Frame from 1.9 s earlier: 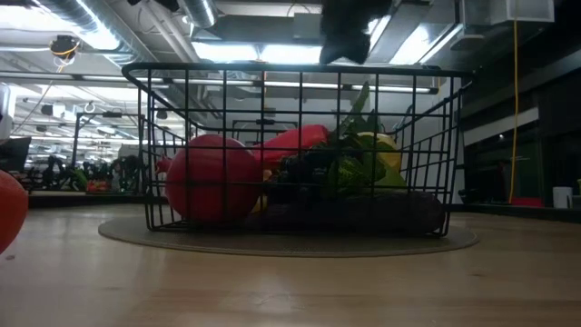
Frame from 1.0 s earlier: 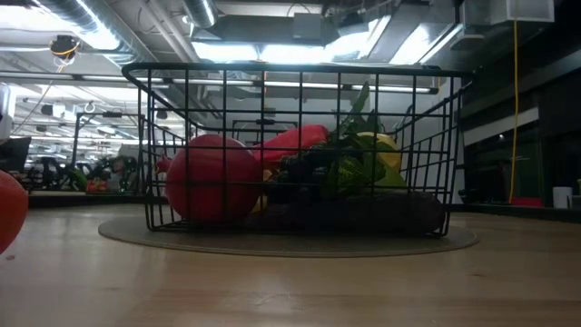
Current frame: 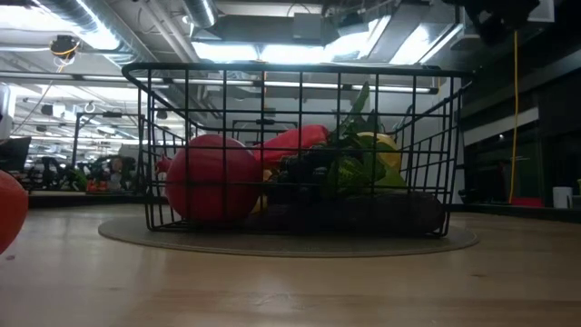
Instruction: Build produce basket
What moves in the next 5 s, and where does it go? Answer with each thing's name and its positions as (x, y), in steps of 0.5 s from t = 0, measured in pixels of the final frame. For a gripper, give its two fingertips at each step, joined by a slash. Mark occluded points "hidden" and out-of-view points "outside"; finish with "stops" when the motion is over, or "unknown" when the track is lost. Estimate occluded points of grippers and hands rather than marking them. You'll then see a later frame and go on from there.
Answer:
robot's right gripper: outside outside outside outside outside/(490, 14) outside/(490, 15) outside/(490, 15) outside/(490, 15) outside/(490, 15) outside/(490, 15) outside

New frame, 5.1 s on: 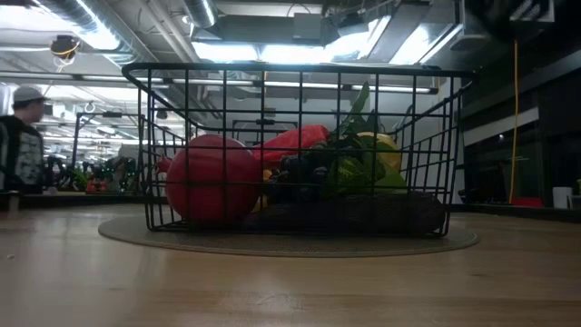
orange cluster with stem and leaves: hidden hidden (313, 54) (309, 65) (304, 71) (279, 73) (259, 99) (244, 124) stops
round tan placemat: (288, 233) (288, 233) (288, 233) (277, 231) stops
robot's left gripper: outside outside (282, 35)/(282, 35) (283, 45)/(283, 45) (281, 43)/(281, 43) (249, 50)/(249, 50) (250, 49)/(249, 43) (249, 49)/(248, 41) (250, 48)/(249, 40) (241, 52)/(240, 45) outside
robot's right gripper: outside outside outside/(495, 1) (479, 104)/(451, 123) (529, 94)/(489, 126) (529, 93)/(490, 126) (529, 93)/(490, 126) (529, 93)/(490, 126) (529, 93)/(490, 125) (528, 92)/(489, 125) (532, 95)/(490, 126)

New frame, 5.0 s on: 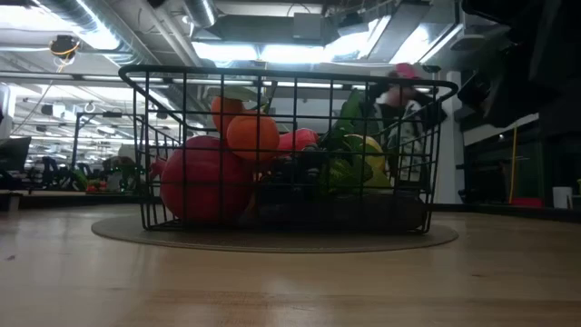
robot's left gripper: outside (170, 7)/(166, 0) (163, 50)/(160, 44) (152, 65)/(148, 59) (153, 76)/(149, 71) (149, 94)/(146, 88) stops
robot's right gripper: (532, 95)/(490, 126) outside outside outside outside outside outside outside/(547, 86) outside/(549, 51) (561, 27)/(522, 37) (548, 32)/(513, 42)

